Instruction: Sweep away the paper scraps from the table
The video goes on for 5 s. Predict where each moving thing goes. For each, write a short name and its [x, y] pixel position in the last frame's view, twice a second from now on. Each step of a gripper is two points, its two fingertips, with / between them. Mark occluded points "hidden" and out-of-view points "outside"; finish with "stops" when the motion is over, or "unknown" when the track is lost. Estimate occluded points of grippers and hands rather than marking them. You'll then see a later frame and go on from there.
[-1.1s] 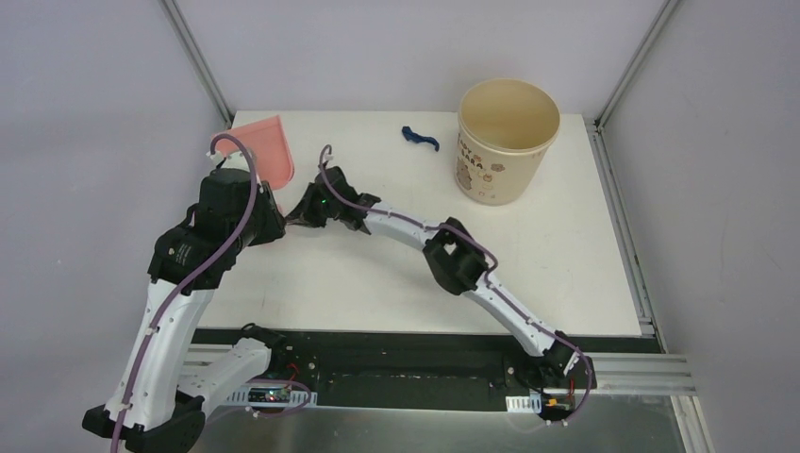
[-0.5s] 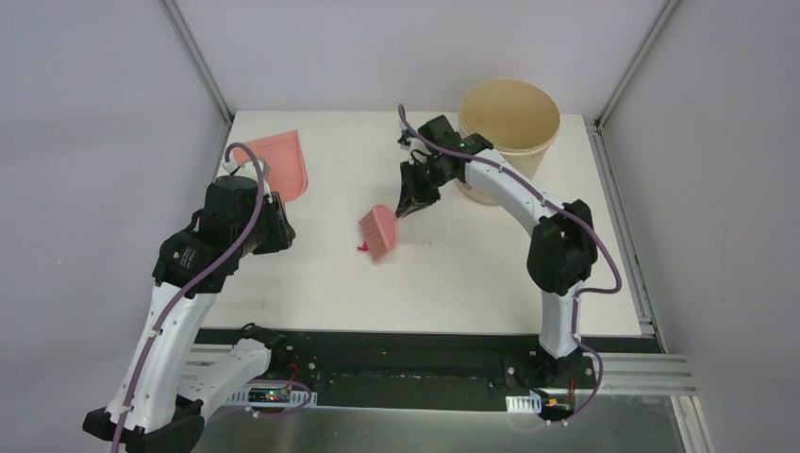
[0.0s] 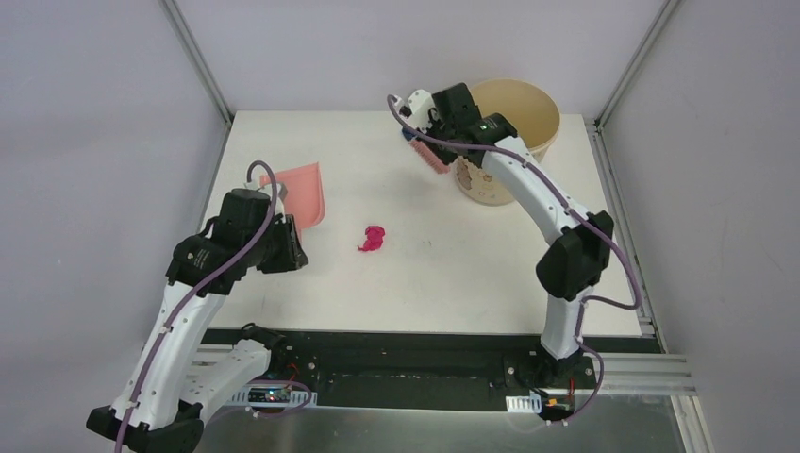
pink dustpan: [294, 200] [310, 242] [318, 270] [336, 294] [361, 284] [366, 274] [376, 263] [390, 247] [411, 219] [470, 172] [511, 137]
pink hand brush: [432, 153] hidden [410, 158] [405, 196] [416, 177] [396, 235] [411, 231] [447, 219] [507, 234] [533, 247] [531, 253]
blue paper scrap: [420, 138] hidden hidden [392, 215] [394, 215] [384, 258] [388, 257] [398, 245] [415, 218] [466, 176] [503, 139]
magenta paper scrap: [372, 238] [372, 238] [372, 238] [372, 238] [372, 238] hidden hidden hidden hidden hidden [498, 143]
robot's left gripper: [296, 259]/[306, 258] [304, 296]/[313, 295] [301, 320]/[311, 320] [304, 333]/[314, 335] [330, 317]/[339, 320] [340, 310]/[348, 314] [344, 302]/[352, 306] [352, 290]/[360, 294] [374, 261]/[382, 265] [432, 214]/[440, 218] [484, 191]/[492, 195]
robot's right gripper: [439, 151]/[440, 150] [425, 115]/[426, 114] [421, 144]/[422, 143] [415, 189]/[415, 188] [425, 170]/[426, 169] [398, 217]/[399, 216] [416, 220]/[417, 219] [464, 189]/[465, 188] [524, 225]/[525, 224] [549, 242]/[550, 242] [546, 244]/[547, 244]

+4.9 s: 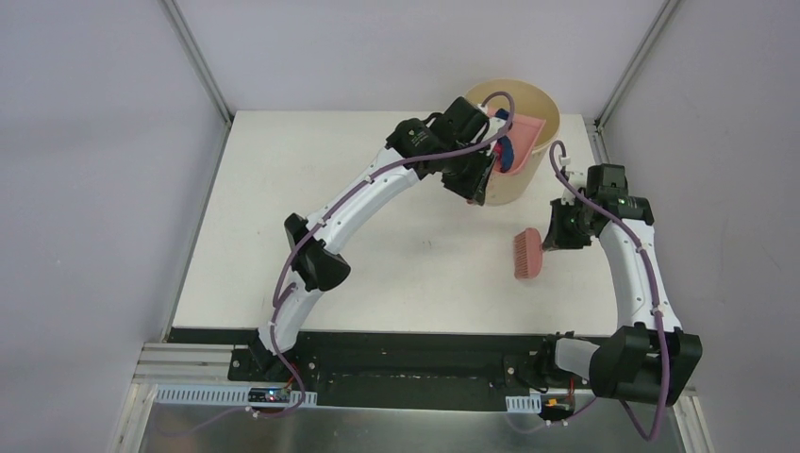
pink dustpan: [511, 145] [510, 83] [522, 87] [524, 81] [503, 70] [432, 89] [387, 212] [382, 240] [398, 256] stops
pink hand brush: [531, 253] [531, 253] [529, 253] [529, 252] [528, 250] [514, 247] [485, 252] [451, 282] [448, 288] stops
blue paper scrap: [504, 146] [495, 91] hidden hidden hidden hidden hidden hidden hidden hidden hidden
magenta paper scrap: [498, 151] [500, 91] hidden hidden hidden hidden hidden hidden hidden hidden hidden
robot's left gripper: [476, 196]/[484, 200] [518, 139]/[523, 136] [536, 131]/[537, 124] [538, 127]/[538, 119] [519, 120]/[519, 113] [432, 158]/[440, 158] [354, 267]/[363, 271] [347, 276]/[355, 280] [364, 287]/[371, 292] [365, 288]/[375, 295] [363, 283]/[378, 294]
robot's right gripper: [546, 245]/[547, 245] [547, 247]/[549, 248] [547, 248]/[548, 248] [547, 247]/[548, 247] [546, 247]/[547, 247] [537, 242]/[538, 242] [515, 244]/[516, 244] [474, 266]/[475, 266] [470, 269]/[470, 269] [471, 266]/[477, 267] [475, 263]/[494, 263]

